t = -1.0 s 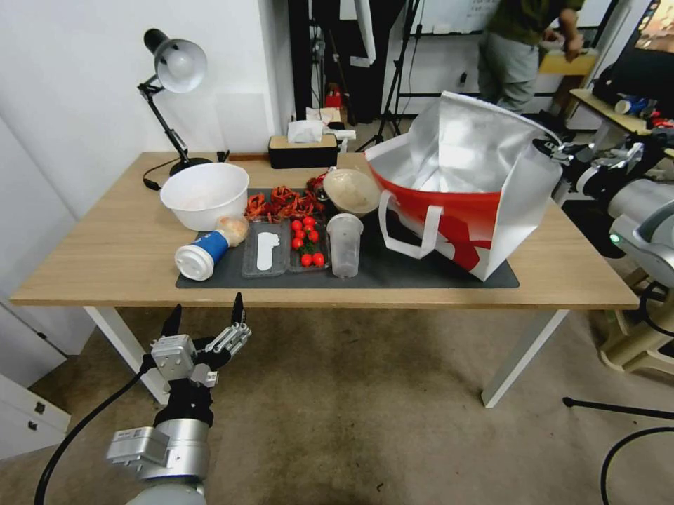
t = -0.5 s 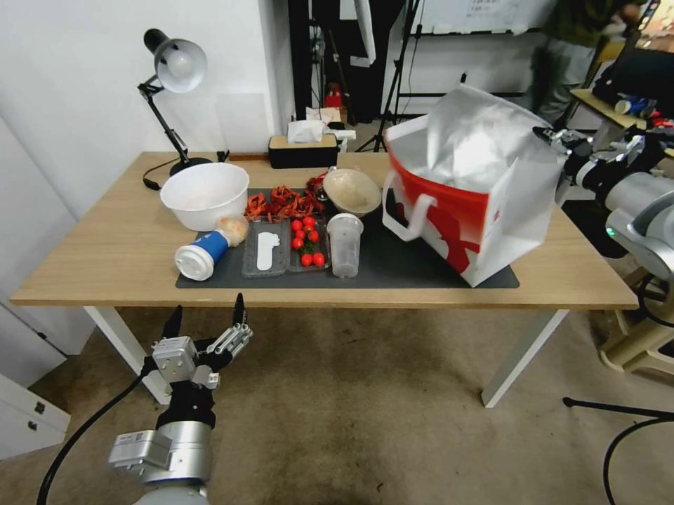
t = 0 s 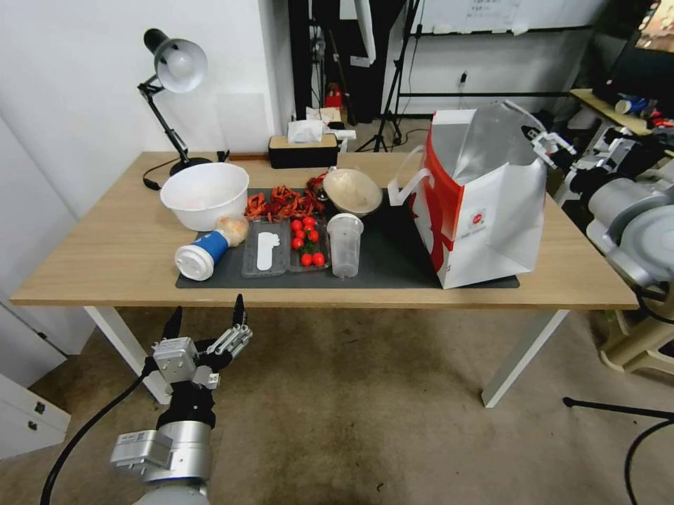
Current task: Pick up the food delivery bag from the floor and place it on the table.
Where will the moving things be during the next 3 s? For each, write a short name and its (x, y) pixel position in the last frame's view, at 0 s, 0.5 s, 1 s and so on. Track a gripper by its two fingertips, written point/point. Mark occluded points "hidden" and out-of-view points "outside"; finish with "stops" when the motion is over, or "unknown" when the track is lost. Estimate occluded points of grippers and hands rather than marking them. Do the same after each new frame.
robot's left gripper: (183, 307)/(241, 295) (184, 306)/(242, 295) (179, 302)/(238, 291) (182, 298)/(242, 290) (189, 301)/(249, 297) (201, 315)/(257, 314) (203, 322)/(258, 321)
robot's right gripper: (549, 151)/(526, 127) (584, 141)/(541, 124) (592, 133)/(543, 121) (538, 163)/(486, 167) (530, 241)/(472, 251) (528, 301)/(476, 307) (513, 312)/(465, 315)

